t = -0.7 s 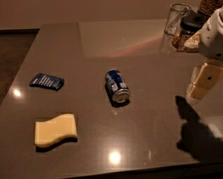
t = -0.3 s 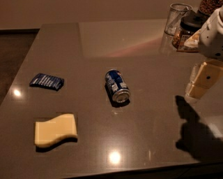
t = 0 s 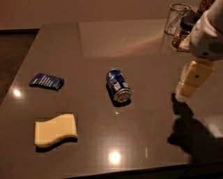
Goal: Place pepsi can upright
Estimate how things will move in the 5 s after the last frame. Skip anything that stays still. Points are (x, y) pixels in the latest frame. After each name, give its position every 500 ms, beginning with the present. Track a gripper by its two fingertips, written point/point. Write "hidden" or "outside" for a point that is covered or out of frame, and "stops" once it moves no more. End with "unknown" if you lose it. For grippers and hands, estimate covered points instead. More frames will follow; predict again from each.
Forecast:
blue Pepsi can: (118, 86) (118, 86) (118, 86) (118, 86) (118, 86) (118, 86) (118, 86) (122, 81) (123, 74) (123, 68) (121, 61)
white robot gripper with tan fingers: (179, 99)/(180, 47) (150, 94)/(163, 49) (117, 86)/(145, 51) (101, 85)/(139, 58) (98, 85)/(137, 64) (101, 87)/(138, 70) (104, 88)/(138, 76) (110, 84)/(129, 76) (110, 77)/(125, 68) (110, 70)/(121, 60) (108, 62)/(118, 52)

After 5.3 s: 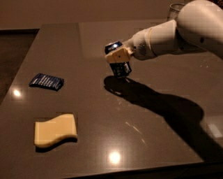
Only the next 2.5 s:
blue Pepsi can: (118, 60) (117, 62) (118, 63) (119, 65) (122, 66) (124, 67)
white robot gripper with tan fingers: (107, 60)/(115, 49) (106, 62)/(117, 48) (108, 65)/(118, 48) (109, 66)/(120, 49) (109, 73)/(124, 45) (109, 79)/(129, 41)

